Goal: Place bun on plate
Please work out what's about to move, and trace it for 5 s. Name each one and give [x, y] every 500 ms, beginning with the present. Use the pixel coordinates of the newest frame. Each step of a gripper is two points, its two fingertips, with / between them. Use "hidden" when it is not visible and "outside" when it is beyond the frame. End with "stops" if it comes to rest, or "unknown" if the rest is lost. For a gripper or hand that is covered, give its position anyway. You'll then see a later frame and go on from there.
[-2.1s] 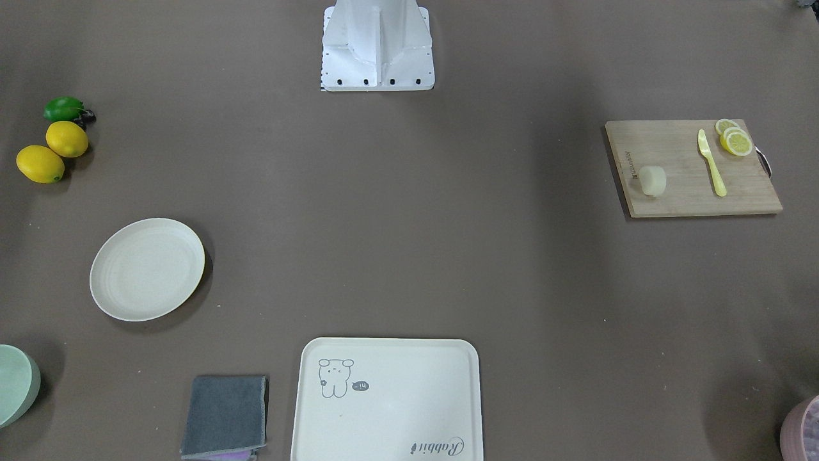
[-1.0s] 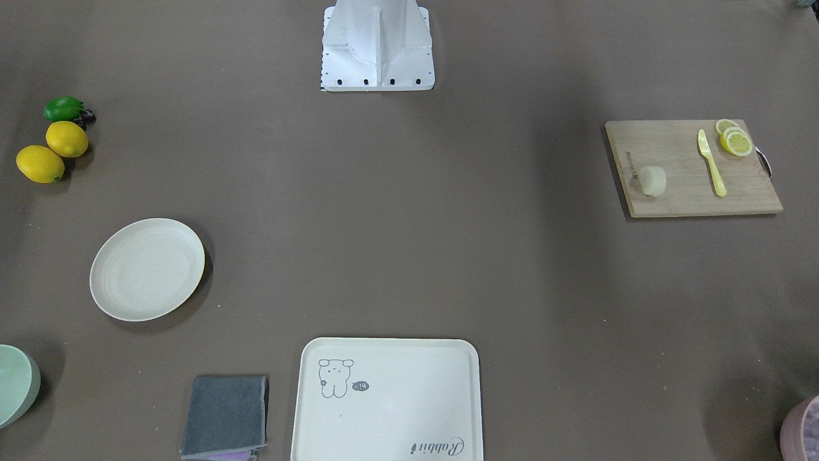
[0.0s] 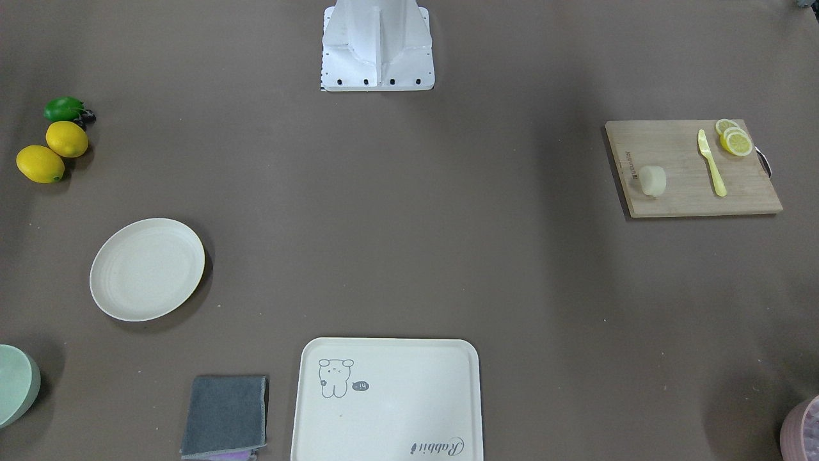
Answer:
round white plate: [147, 269] [147, 269] [147, 269] [147, 269] [147, 269] [147, 269] [147, 269] [147, 269] [148, 269] [159, 263] [182, 254]
robot's right gripper: outside outside outside outside outside outside [77, 241]/[26, 254] [124, 260]/[78, 271] [125, 264]/[89, 271] [104, 270]/[102, 271] [120, 262]/[118, 263]

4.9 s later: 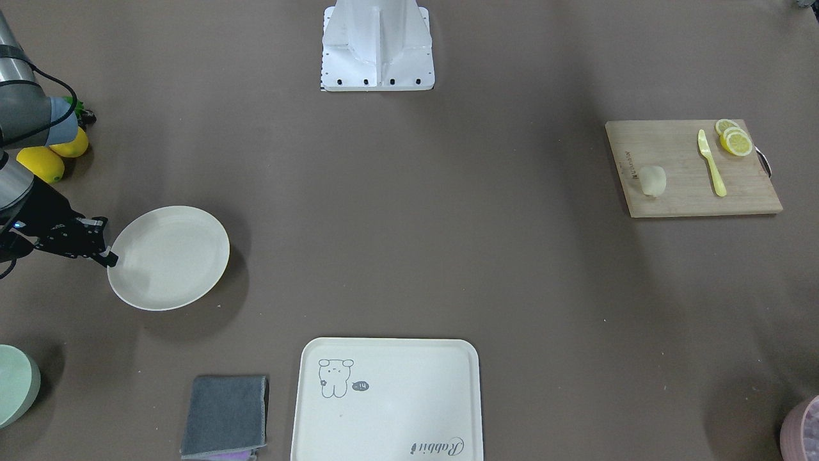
round white plate: [169, 257] [269, 233] [313, 226] [351, 221] [389, 216] stops
robot's left gripper: outside outside outside outside outside outside/[787, 165] [756, 164]/[715, 162] [697, 174]/[656, 171] [673, 177]/[633, 173] [676, 181]/[637, 179] [662, 185]/[645, 184]
robot's right gripper: [114, 264]/[112, 265] [210, 241]/[208, 241] [316, 216]/[314, 216] [345, 217]/[344, 217] [347, 218]/[327, 222] [308, 232]/[261, 241] [241, 249]/[190, 260] [189, 258]/[135, 271] [160, 260]/[105, 272] [155, 240]/[105, 255] [143, 242]/[93, 256]

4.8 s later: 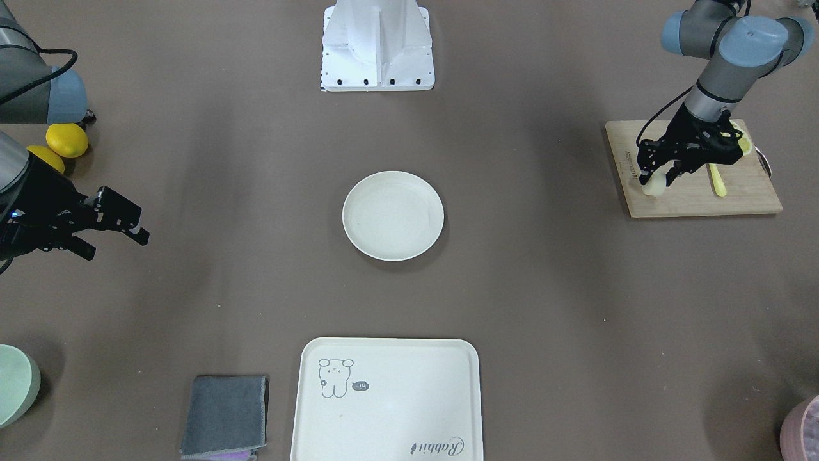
pale steamed bun: [651, 181] [640, 189] [628, 197] [552, 197] [461, 196] [412, 198] [387, 226] [380, 237] stops
robot's left gripper: [668, 184]/[641, 182] [658, 185]/[647, 184] [639, 196]/[634, 196] [571, 215]/[562, 215] [466, 197]/[458, 197] [413, 198]/[404, 198] [407, 202]/[388, 203] [410, 199]/[386, 199] [501, 215]/[451, 216] [661, 241]/[604, 243] outside/[808, 215]
robot's right gripper: [146, 241]/[96, 255] [136, 241]/[86, 256] [86, 248]/[32, 261] [22, 239]/outside outside outside outside outside outside outside outside

